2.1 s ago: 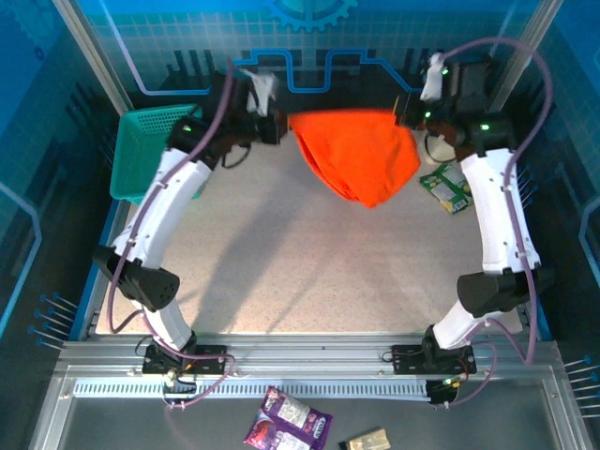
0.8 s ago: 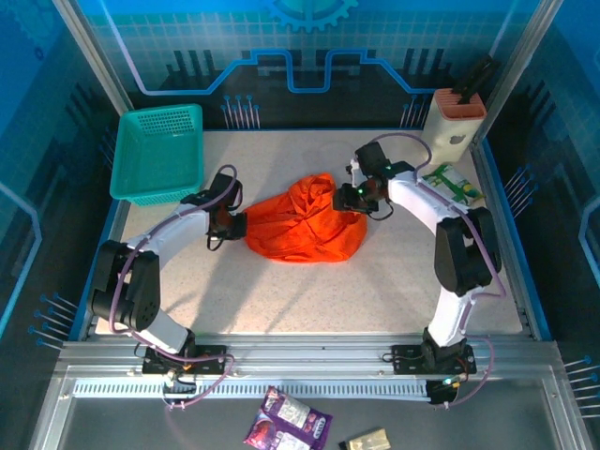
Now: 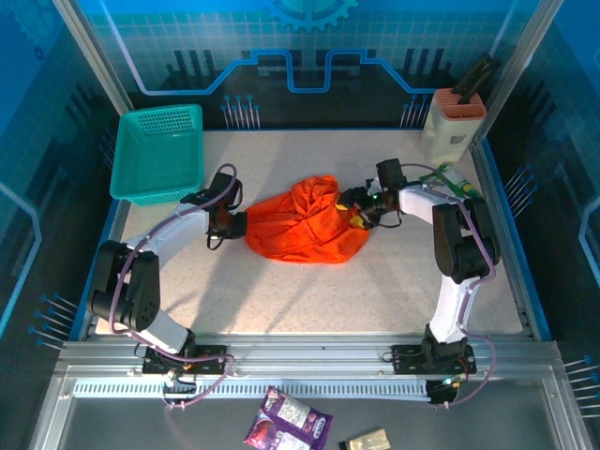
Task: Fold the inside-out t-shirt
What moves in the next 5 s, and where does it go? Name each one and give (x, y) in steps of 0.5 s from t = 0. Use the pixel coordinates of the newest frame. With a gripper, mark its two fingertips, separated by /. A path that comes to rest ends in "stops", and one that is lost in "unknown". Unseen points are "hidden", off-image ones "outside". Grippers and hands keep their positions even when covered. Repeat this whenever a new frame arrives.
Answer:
orange t-shirt: (309, 224) (308, 223) (307, 220) (308, 212) (307, 88) (311, 149) (298, 132) (302, 111) (295, 110) (287, 109) (306, 132)
robot's left gripper: (236, 231)/(237, 231) (236, 231)/(237, 231) (236, 231)/(237, 231) (234, 218)/(234, 218) (206, 93)/(206, 93) (219, 128)/(219, 128) (215, 93)/(215, 93) (196, 48)/(196, 48) (252, 128)/(252, 128) (225, 32)/(225, 32) (216, 30)/(216, 30)
robot's right gripper: (337, 208)/(350, 221) (336, 203)/(344, 216) (338, 199)/(339, 202) (339, 185)/(339, 186) (384, 59)/(384, 59) (396, 105)/(396, 106) (417, 88)/(418, 89) (398, 102)/(398, 102) (472, 84)/(472, 85) (406, 98)/(406, 99) (435, 55)/(435, 56)

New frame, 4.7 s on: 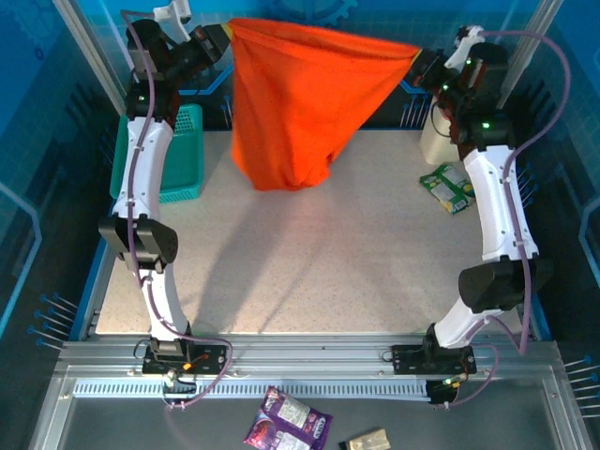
orange t-shirt: (306, 96) (306, 157) (304, 208) (305, 212) (313, 223) stops
robot's left gripper: (228, 28)/(228, 28) (217, 107)/(217, 107) (246, 254)/(246, 254) (255, 291)/(260, 289) (280, 260)/(294, 262) (296, 264)/(309, 276) (302, 274)/(302, 274) (298, 236)/(299, 237) (299, 232)/(299, 232) (299, 232)/(299, 232) (293, 222)/(293, 222)
robot's right gripper: (417, 57)/(418, 57) (411, 116)/(412, 116) (378, 243)/(379, 243) (395, 209)/(396, 209) (401, 234)/(402, 234) (404, 234)/(405, 234) (406, 234)/(407, 234) (378, 267)/(394, 272) (365, 273)/(378, 280) (366, 273)/(378, 280) (376, 276)/(377, 277)

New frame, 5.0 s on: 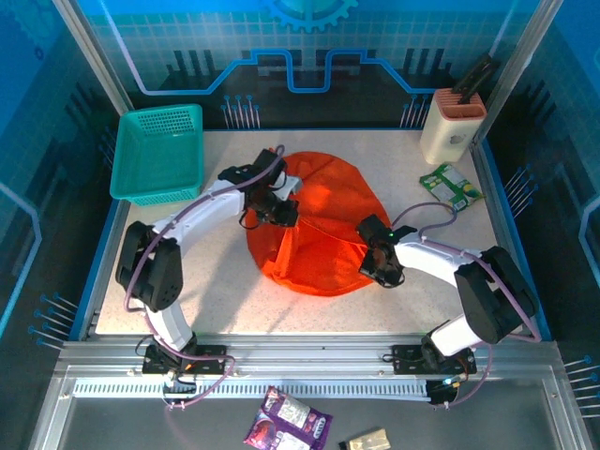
orange t-shirt: (317, 222) (308, 185) (299, 149) (296, 147) (297, 167) (298, 188) (304, 207) (307, 214) (305, 205) (362, 148) (341, 146)
robot's left gripper: (293, 223)/(294, 223) (242, 163)/(242, 163) (207, 98)/(207, 98) (196, 106)/(196, 106) (193, 82)/(194, 82) (306, 93)/(306, 93) (287, 138)/(287, 138) (282, 138)/(282, 138) (273, 131)/(274, 131) (227, 97)/(227, 97) (162, 84)/(162, 84)
robot's right gripper: (376, 277)/(377, 277) (419, 191)/(420, 191) (483, 103)/(484, 104) (529, 86)/(530, 86) (439, 117)/(442, 118) (362, 187)/(371, 189) (350, 238)/(370, 240) (345, 265)/(362, 266) (371, 232)/(372, 232) (498, 77)/(499, 77) (516, 94)/(517, 94)

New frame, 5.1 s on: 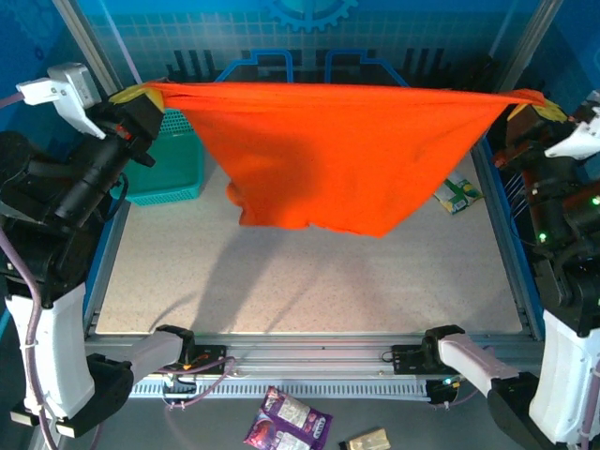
orange t-shirt: (332, 149) (345, 151) (356, 127) (348, 137) (325, 180) (303, 223) (302, 219) (301, 211) stops
robot's left gripper: (154, 85)/(154, 85) (230, 65)/(231, 65) (250, 18)/(251, 18) (242, 131)/(242, 131) (230, 141)/(242, 136) (295, 209)/(297, 209) (286, 217)/(287, 217) (273, 205)/(274, 205) (274, 204)/(277, 203) (277, 229)/(281, 229) (251, 264)/(255, 263)
robot's right gripper: (527, 95)/(528, 95) (462, 75)/(463, 75) (479, 69)/(480, 69) (282, 224)/(284, 223) (314, 227)/(323, 225) (382, 267)/(393, 269) (386, 273)/(387, 274) (397, 293)/(397, 293) (389, 283)/(400, 289) (370, 233)/(381, 239) (368, 227)/(378, 235)

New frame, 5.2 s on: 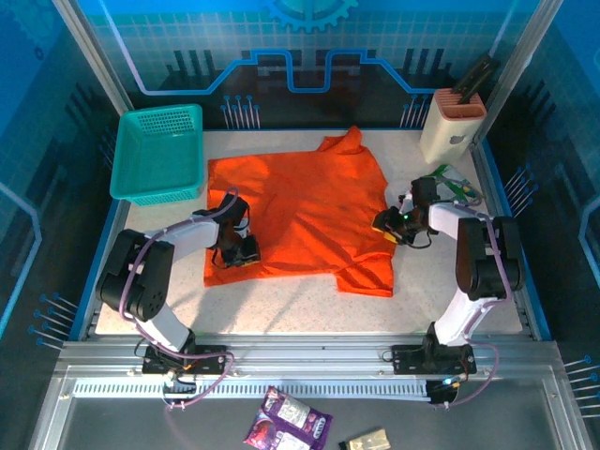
robot's left gripper: (253, 262)/(257, 260) (243, 256)/(248, 254) (228, 279)/(234, 275) (224, 274)/(230, 270) (212, 269)/(218, 264) (208, 278)/(214, 271) (204, 281)/(211, 272) (195, 295)/(203, 285) (202, 296)/(210, 286) (204, 291)/(212, 282) (207, 276)/(207, 275)
robot's right gripper: (374, 227)/(385, 235) (364, 223)/(375, 229) (357, 259)/(368, 266) (368, 259)/(381, 266) (380, 275)/(393, 281) (384, 286)/(397, 292) (381, 298)/(394, 305) (384, 301)/(385, 301) (387, 292)/(399, 300) (394, 301)/(394, 302) (395, 288)/(396, 289)

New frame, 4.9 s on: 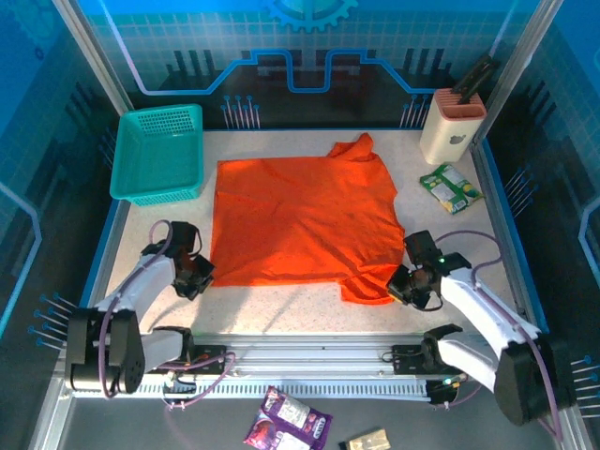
orange t-shirt: (310, 220) (315, 203) (333, 157) (323, 135) (323, 104) (317, 204) (309, 221) (305, 219) (303, 213) stops
robot's left gripper: (208, 284)/(209, 283) (189, 206)/(190, 206) (144, 90)/(144, 90) (182, 39)/(182, 39) (182, 87)/(182, 87) (213, 264)/(214, 263) (199, 268)/(199, 268) (199, 276)/(199, 276) (196, 244)/(196, 244) (200, 229)/(200, 229) (197, 227)/(207, 218)
robot's right gripper: (393, 294)/(394, 295) (427, 216)/(428, 217) (503, 67)/(504, 67) (469, 37)/(470, 38) (472, 102)/(473, 102) (408, 271)/(409, 271) (402, 282)/(402, 283) (398, 267)/(398, 267) (393, 233)/(393, 234) (388, 220)/(389, 220) (386, 216)/(397, 223)

